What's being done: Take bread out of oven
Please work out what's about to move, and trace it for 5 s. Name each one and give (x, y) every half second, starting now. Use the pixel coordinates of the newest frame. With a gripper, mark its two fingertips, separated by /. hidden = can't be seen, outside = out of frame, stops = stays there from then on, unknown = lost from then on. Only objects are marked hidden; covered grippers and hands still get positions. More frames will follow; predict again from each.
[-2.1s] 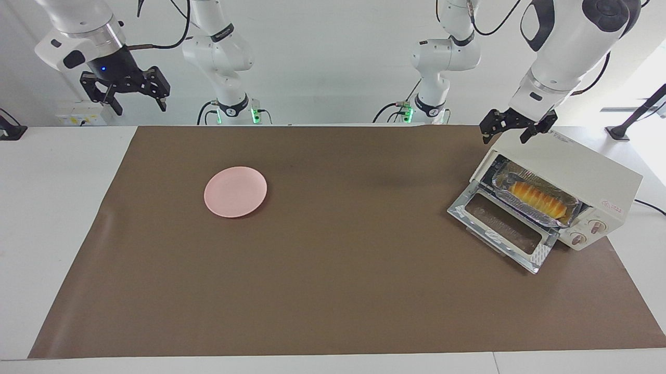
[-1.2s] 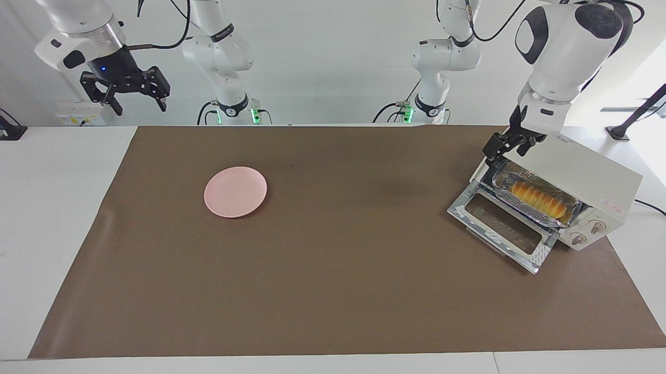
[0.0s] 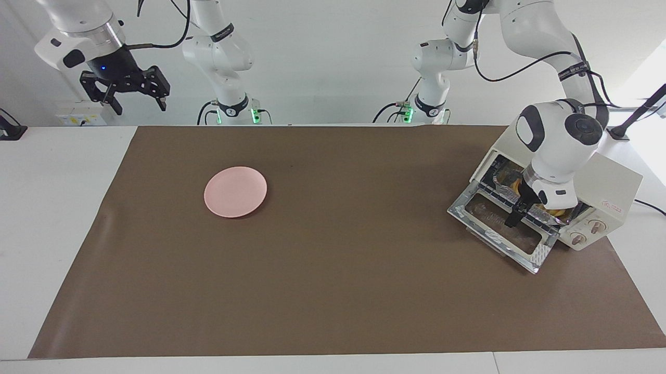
foil tray: (534, 195) (534, 195) (534, 195) (532, 198) (519, 209) (446, 215) (362, 207) (350, 208) stops
yellow ridged bread: (538, 199) (538, 199) (538, 199) (535, 202) (522, 214) (445, 222) (359, 215) (349, 215) stops
robot's left gripper: (511, 225)/(524, 205) (519, 224)/(533, 203) (515, 223)/(529, 202) (511, 219)/(517, 210) (501, 219)/(501, 219) (392, 213)/(393, 213) (334, 206)/(334, 206) (323, 207)/(335, 206) (385, 197)/(415, 188) (458, 143)/(490, 137) (467, 136)/(500, 133)
robot's right gripper: (122, 112)/(163, 108) (122, 112)/(163, 108) (122, 112)/(163, 108) (122, 112)/(163, 108) (122, 112)/(163, 108) (122, 112)/(163, 108) (122, 112)/(163, 108) (122, 112)/(163, 108) (122, 112)/(163, 108) (121, 108)/(162, 105) (160, 112)/(200, 108)

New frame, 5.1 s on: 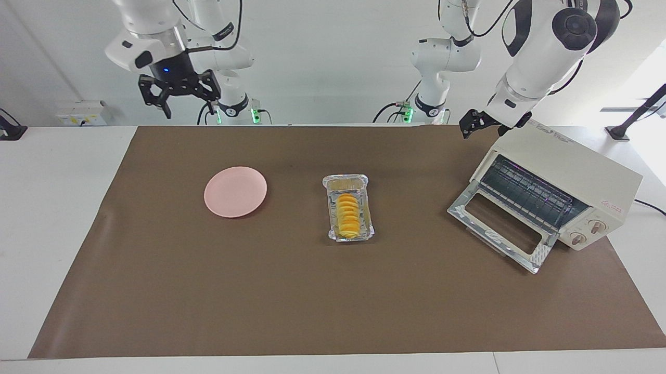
foil tray: (349, 208) (349, 208) (349, 208) (349, 208) (349, 208) (347, 208) (346, 208) (327, 217) (276, 238) (236, 256) (223, 265)
yellow ridged bread: (348, 215) (348, 215) (348, 215) (348, 215) (348, 215) (346, 215) (344, 215) (325, 226) (274, 247) (236, 265) (224, 273)
robot's left gripper: (467, 136)/(500, 133) (467, 137)/(500, 134) (478, 135)/(511, 133) (480, 133)/(514, 130) stops
robot's right gripper: (171, 116)/(211, 113) (248, 164)/(283, 162) (302, 194)/(333, 193) (311, 219)/(339, 219) (310, 222)/(338, 222) (317, 225)/(331, 224) (327, 224)/(327, 224) (306, 230)/(306, 230) (238, 262)/(239, 262) (204, 278)/(204, 278) (200, 285)/(202, 284)

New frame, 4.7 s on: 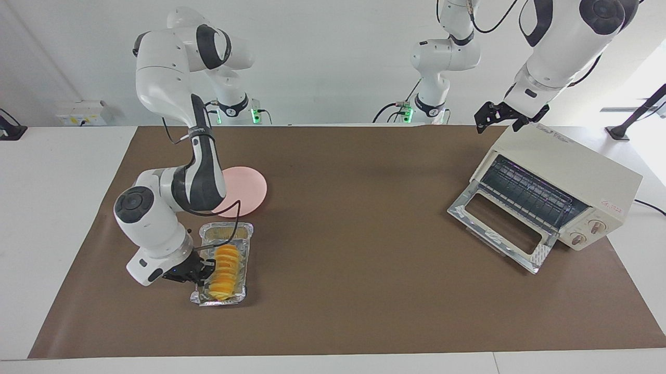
yellow ridged bread: (224, 272) (224, 273) (223, 274) (223, 274) (223, 274) (221, 266) (217, 247) (220, 209) (227, 184) (231, 187) (233, 191)
robot's right gripper: (200, 285)/(201, 284) (196, 282)/(208, 280) (192, 276)/(224, 268) (204, 281)/(233, 273) (211, 282)/(232, 277) (218, 278)/(223, 277) (212, 251)/(215, 250) (218, 200)/(222, 199) (225, 180)/(228, 180) (230, 190)/(233, 189) (229, 193)/(237, 192)

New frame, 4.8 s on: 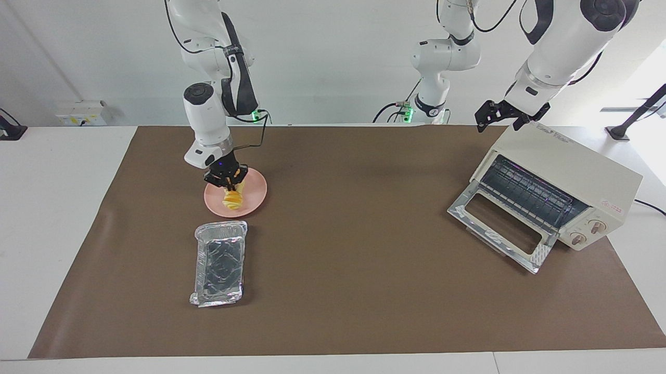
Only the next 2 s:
robot's right gripper: (232, 193)/(235, 193) (221, 192)/(243, 187) (205, 176)/(237, 170) (168, 150)/(205, 144) (146, 123)/(185, 116)

